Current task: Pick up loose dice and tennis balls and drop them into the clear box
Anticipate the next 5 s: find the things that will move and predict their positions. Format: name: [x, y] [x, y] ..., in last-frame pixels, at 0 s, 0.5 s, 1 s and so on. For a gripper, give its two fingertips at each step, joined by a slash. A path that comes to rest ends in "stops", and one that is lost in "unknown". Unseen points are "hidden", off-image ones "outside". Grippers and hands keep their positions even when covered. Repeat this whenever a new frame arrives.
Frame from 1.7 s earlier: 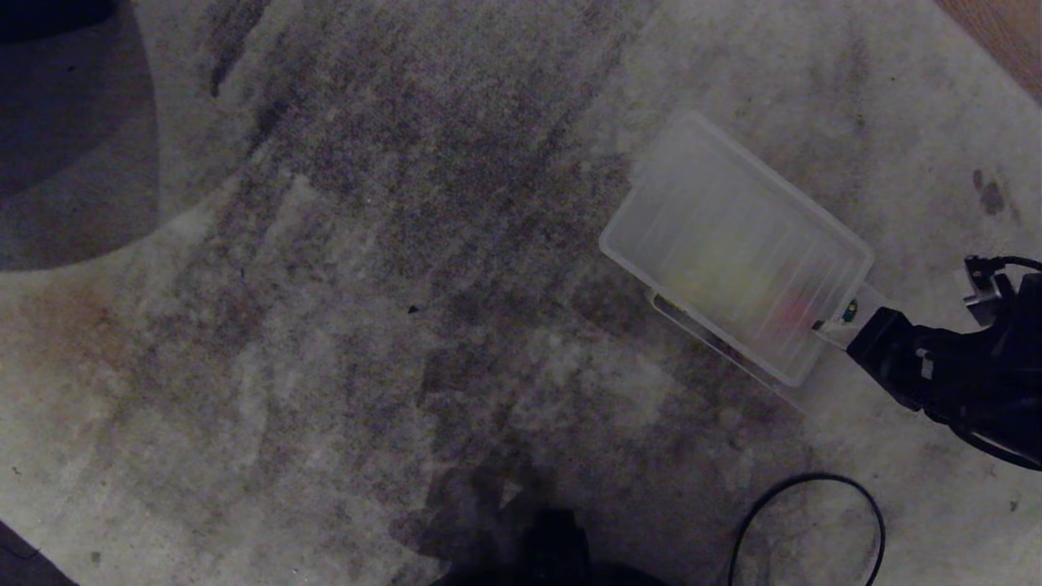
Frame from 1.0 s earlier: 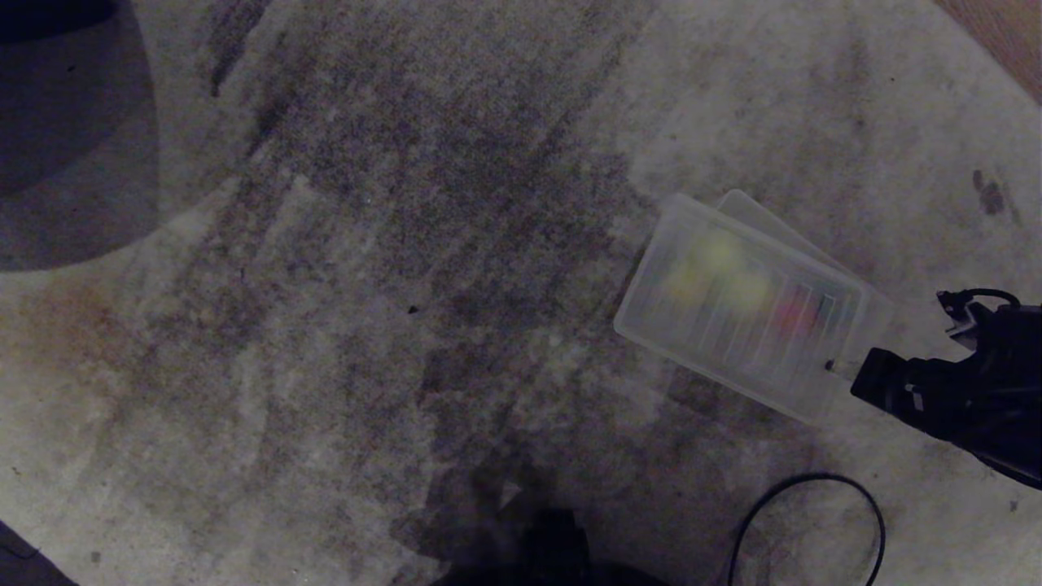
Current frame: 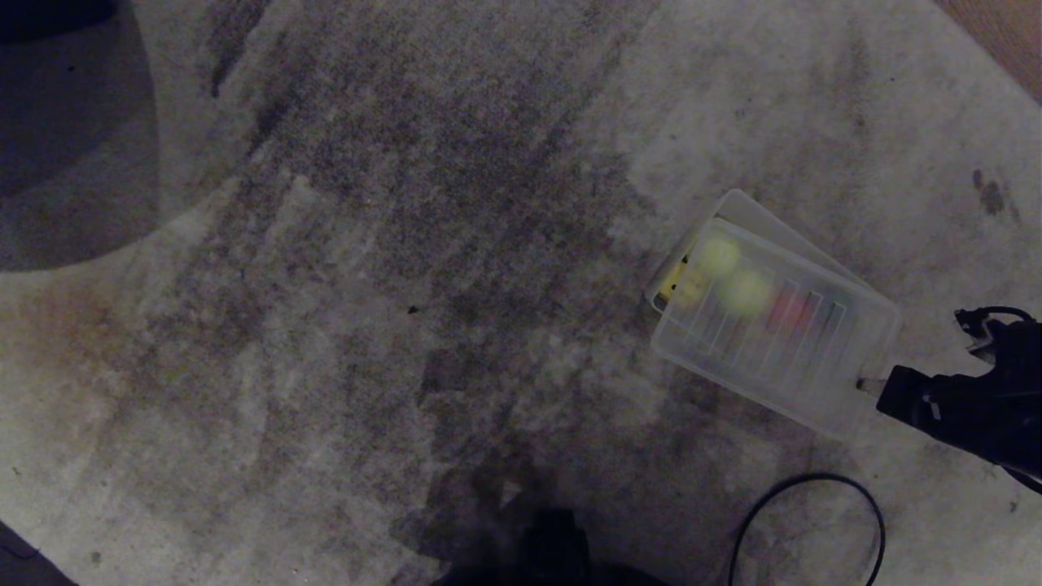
clear plastic box lid: [778, 327] [776, 325] [773, 324] [771, 322] [771, 314] [772, 306] stops
robot's right gripper: [869, 390]/[871, 391] [867, 387]/[869, 388] [860, 385]/[862, 385] [849, 387]/[851, 388] [845, 370]/[857, 376] [828, 366]/[871, 384] [834, 388]/[893, 407] [812, 387]/[836, 395] [783, 406]/[784, 406] [768, 412]/[769, 412] [773, 412]/[774, 412]

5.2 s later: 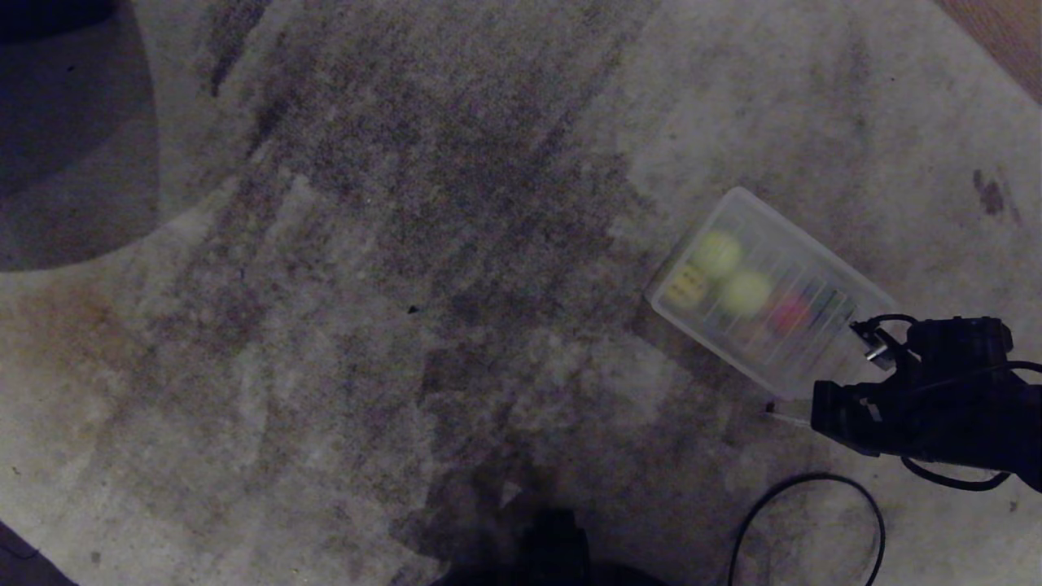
clear plastic box lid: [773, 303] [773, 303] [773, 303] [773, 303] [773, 303] [772, 304] [766, 309] [759, 314] [739, 329] [724, 346] [710, 365]
robot's right gripper: [775, 415]/[776, 415] [781, 424]/[782, 425] [860, 442]/[861, 442] [1008, 570]/[1010, 570] outside stops

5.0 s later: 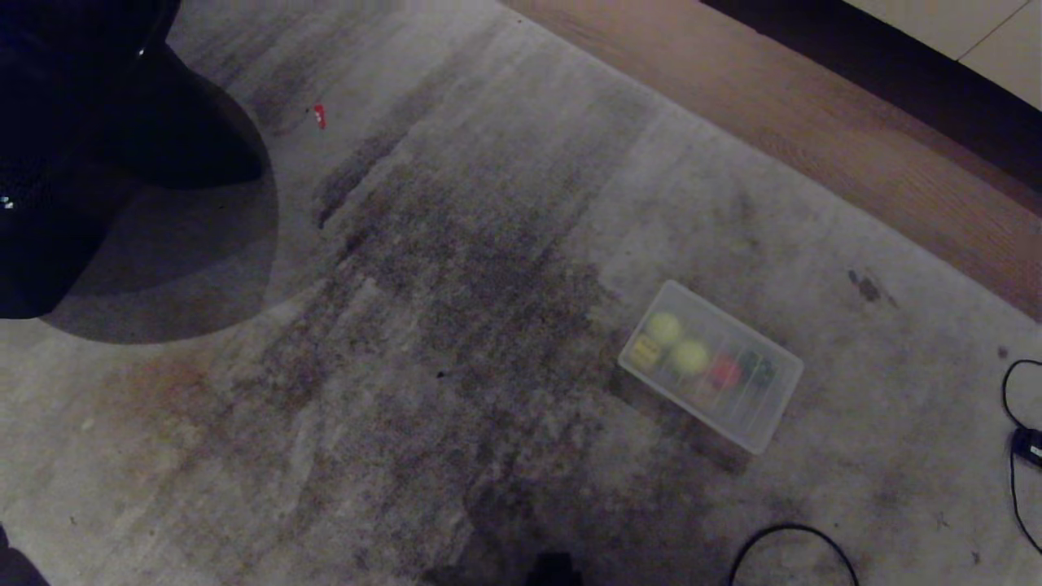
clear plastic box lid: [710, 365] [700, 384] [692, 402] [686, 422] [681, 443] [677, 465] [674, 487] [672, 510] [679, 525] [731, 548] [786, 573]

